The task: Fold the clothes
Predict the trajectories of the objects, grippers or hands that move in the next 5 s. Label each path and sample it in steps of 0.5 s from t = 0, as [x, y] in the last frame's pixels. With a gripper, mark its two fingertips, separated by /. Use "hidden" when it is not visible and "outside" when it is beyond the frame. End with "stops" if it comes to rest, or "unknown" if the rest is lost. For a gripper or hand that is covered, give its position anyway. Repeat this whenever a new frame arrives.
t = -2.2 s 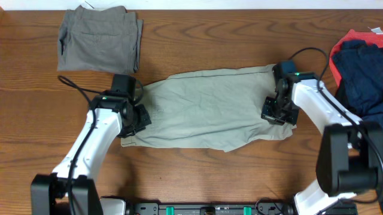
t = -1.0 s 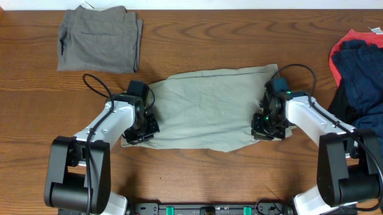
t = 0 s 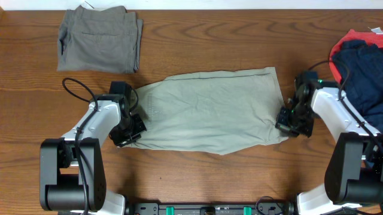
robot's left gripper: [137, 139]/[138, 139] [137, 139]/[137, 139] [136, 139]/[137, 139] [137, 139]/[137, 139] [126, 131]/[136, 125] [102, 112]/[125, 99] [114, 116]/[134, 106] [108, 121]/[129, 109] [117, 117]/[133, 106] [124, 122]/[140, 111] [122, 120]/[136, 110]
robot's right gripper: [283, 133]/[283, 133] [277, 116]/[277, 116] [278, 130]/[278, 130] [287, 130]/[287, 130] [297, 118]/[304, 121] [289, 103]/[316, 116] stops

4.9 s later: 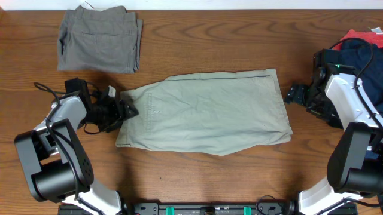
light khaki shorts: [209, 113] [209, 113] [210, 113] [213, 114] [200, 117] [186, 120] [178, 121] [178, 118] [200, 116] [203, 116] [198, 116]
robot's left gripper: [126, 121]/[138, 113] [113, 120]/[131, 108] [134, 116]/[146, 106] [145, 122]/[147, 120] [143, 125]/[143, 125] [121, 128]/[121, 128] [104, 111]/[104, 111] [139, 101]/[140, 101] [173, 98]/[174, 98] [178, 99]/[179, 99] [159, 95]/[160, 95]

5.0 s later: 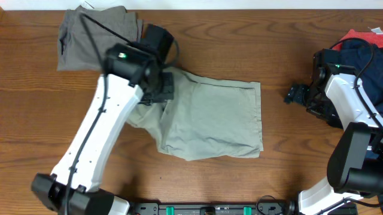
light khaki shorts: [198, 116] [184, 110] [186, 110] [198, 109] [209, 110] [215, 111] stops
robot's left gripper: [159, 95]/[160, 95] [133, 90]/[134, 90] [151, 84]/[152, 84] [189, 89]/[189, 89] [222, 107]/[223, 107] [223, 112]/[240, 115] [210, 102]/[236, 109] [188, 101]/[217, 104] [192, 97]/[218, 101] [200, 102]/[220, 107] [209, 105]/[210, 106]

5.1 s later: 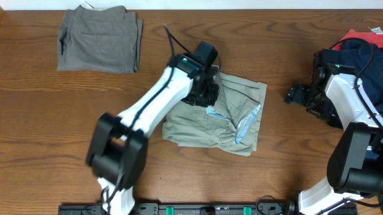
light khaki shorts: [215, 112] [217, 112] [218, 112] [222, 112] [230, 114] [232, 114] [232, 114] [233, 116] [235, 122] [236, 125] [236, 125]
robot's left gripper: [210, 103]/[211, 103] [221, 91]/[222, 91] [242, 104]/[242, 104] [250, 103]/[251, 103] [263, 107]/[268, 108] [257, 110]/[277, 115] [227, 112]/[236, 115] [230, 133]/[231, 133] [247, 156]/[248, 156] [255, 160]/[256, 160] [247, 116]/[248, 116]

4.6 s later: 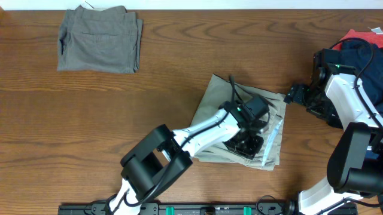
light khaki shorts: [236, 125] [236, 125] [236, 125] [236, 125] [236, 125] [236, 123] [235, 122] [220, 105] [199, 93] stops
robot's left gripper: [254, 158]/[255, 158] [247, 106]/[248, 106] [257, 112]/[257, 112] [266, 106]/[267, 106] [263, 103]/[266, 104] [225, 74]/[228, 74] [218, 88]/[221, 88] [195, 74]/[199, 73] [160, 68]/[165, 67] [202, 85]/[204, 85] [233, 104]/[233, 104]

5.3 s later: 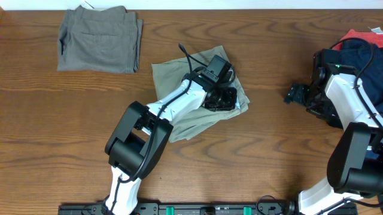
light khaki shorts: [199, 93] [201, 94] [211, 101] [217, 106] stops
robot's left gripper: [236, 107]/[236, 107] [235, 114]/[235, 114] [255, 131]/[255, 131] [248, 97]/[248, 97] [245, 78]/[246, 78] [240, 74]/[240, 74] [238, 78]/[239, 78] [243, 72]/[244, 72] [243, 95]/[245, 95] [253, 109]/[256, 109] [254, 103]/[272, 109]

